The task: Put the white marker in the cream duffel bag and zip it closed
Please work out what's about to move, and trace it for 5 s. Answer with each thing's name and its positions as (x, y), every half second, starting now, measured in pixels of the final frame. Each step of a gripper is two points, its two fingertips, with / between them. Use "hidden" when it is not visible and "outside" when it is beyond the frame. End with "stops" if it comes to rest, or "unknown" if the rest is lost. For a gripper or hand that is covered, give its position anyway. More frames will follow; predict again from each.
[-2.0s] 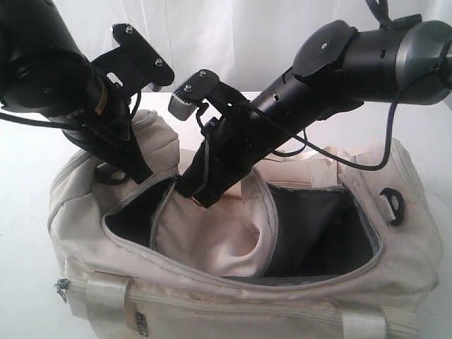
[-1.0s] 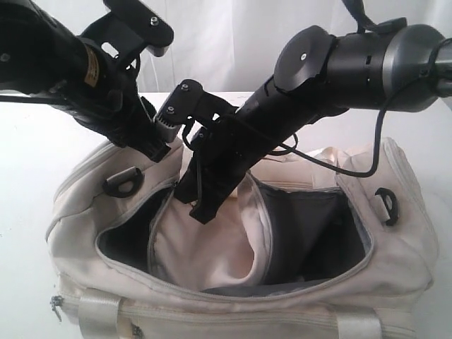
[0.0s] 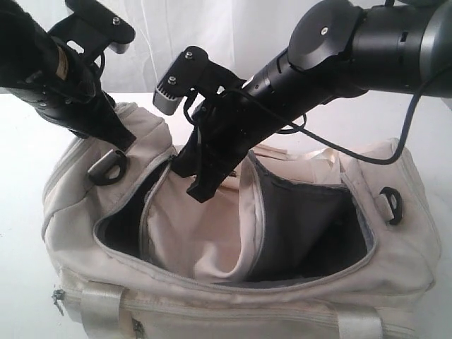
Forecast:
robot's left gripper: (66, 53)/(94, 66) (92, 69)/(99, 72) (91, 67)/(98, 70) (86, 64)/(93, 67) (86, 64)/(93, 67) (86, 64)/(93, 67) (85, 63)/(93, 67) (83, 61)/(90, 64) (80, 58)/(87, 62) stops
robot's right gripper: (175, 173)/(178, 167) (174, 173)/(177, 166) (175, 203)/(181, 190) (178, 207)/(191, 187) (170, 204)/(185, 183) (168, 204)/(181, 187) (173, 197)/(174, 195) (174, 208)/(175, 208) (174, 205)/(180, 199) (150, 212)/(175, 188) (166, 214)/(183, 198)

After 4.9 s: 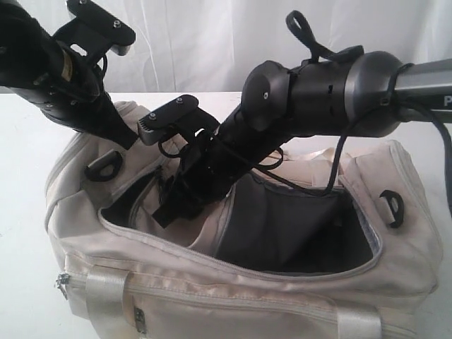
cream duffel bag: (244, 232) (244, 232) (244, 232) (239, 232) stops
robot's left gripper: (80, 59)/(87, 62) (79, 59)/(87, 62) (79, 58)/(87, 62) (74, 57)/(81, 61) (69, 64)/(77, 68) (79, 54)/(87, 58) (47, 31)/(85, 48) outside/(30, 27) outside/(18, 29) stops
robot's right gripper: (160, 217)/(184, 194) (172, 199)/(179, 193) (155, 231)/(183, 205) (163, 213)/(191, 186) (156, 219)/(186, 192) (181, 206)/(210, 176) (171, 195)/(202, 166) (154, 201)/(186, 172) (147, 210)/(176, 183) (162, 217)/(186, 194) (177, 188)/(181, 184)

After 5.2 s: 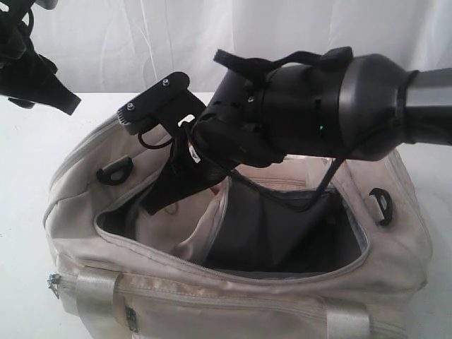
robot's left gripper: outside/(29, 32) outside/(34, 33) outside/(34, 33) outside/(34, 33) outside/(36, 33) (0, 25)/(44, 39) (28, 43)/(68, 55) (50, 57)/(97, 70) (31, 50)/(81, 65) (46, 58)/(94, 70) (73, 94)/(102, 101)
robot's right gripper: (185, 176)/(187, 174) (158, 222)/(186, 198) (162, 217)/(169, 210) (172, 193)/(173, 192) (174, 210)/(175, 210) (163, 208)/(164, 207) stops

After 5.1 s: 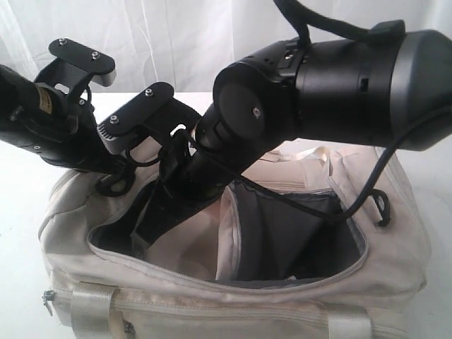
cream duffel bag: (234, 236) (237, 235) (239, 236) (239, 236) (236, 238) (234, 240) (234, 245) (239, 245) (243, 240) (244, 238) (239, 239)
robot's left gripper: (84, 94)/(97, 97) (92, 92)/(99, 94) (92, 94)/(99, 96) (90, 92)/(103, 95) (86, 74)/(120, 77) (91, 91)/(133, 97) (104, 104)/(142, 108) (121, 104)/(129, 105) (96, 91)/(103, 91) (83, 89)/(91, 89) (83, 95)/(91, 95)
robot's right gripper: (166, 207)/(166, 206) (141, 214)/(142, 214) (128, 231)/(129, 230) (143, 227)/(143, 226) (142, 228)/(142, 227) (141, 228)/(142, 227) (145, 231)/(146, 230) (147, 231)/(147, 231) (142, 221)/(142, 220) (126, 214)/(127, 213) (114, 241)/(115, 240)

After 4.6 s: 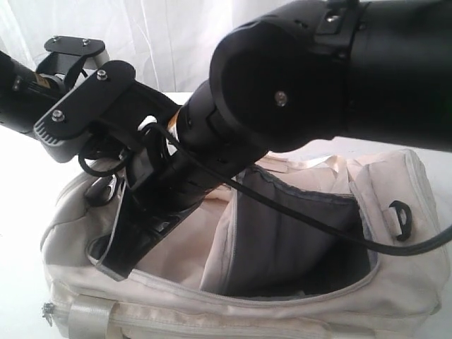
cream duffel bag: (244, 238) (238, 240) (233, 241) (230, 238) (231, 233) (226, 234) (219, 235) (211, 240) (209, 242) (211, 243) (214, 244)
robot's left gripper: (84, 89)/(91, 89) (77, 97)/(84, 96) (70, 104)/(77, 103) (61, 95)/(69, 94) (53, 58)/(61, 56) (55, 65)/(62, 64) (53, 72)/(65, 70) (38, 54)/(60, 51) (51, 72)/(89, 69) (73, 97)/(110, 98) (76, 107)/(107, 109)
robot's right gripper: (126, 217)/(126, 216) (113, 243)/(113, 242) (115, 264)/(115, 263) (115, 232)/(116, 230) (150, 167)/(151, 166) (100, 209)/(101, 208) (100, 222)/(100, 221) (101, 249)/(102, 248) (102, 254)/(102, 253) (101, 252)/(101, 250) (99, 246)/(99, 245)

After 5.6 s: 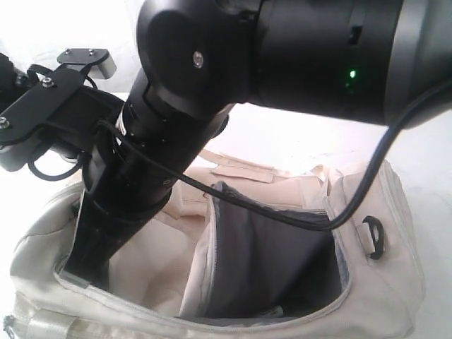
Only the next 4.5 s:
cream duffel bag: (217, 246) (218, 242) (220, 238) stops
robot's left gripper: (94, 102)/(102, 103) (100, 100)/(109, 99) (88, 98)/(97, 97) (74, 69)/(83, 67) (74, 69)/(83, 68) (74, 69)/(83, 68) (74, 69)/(83, 68) (74, 69)/(83, 68) (73, 68)/(82, 67) (80, 68)/(88, 67)
robot's right gripper: (95, 231)/(96, 230) (107, 236)/(108, 235) (92, 250)/(93, 248) (75, 282)/(105, 237) (66, 157)/(107, 152) (77, 167)/(118, 173) (77, 172)/(116, 181) (82, 185)/(119, 194) (94, 187)/(124, 194) (112, 182)/(118, 183)

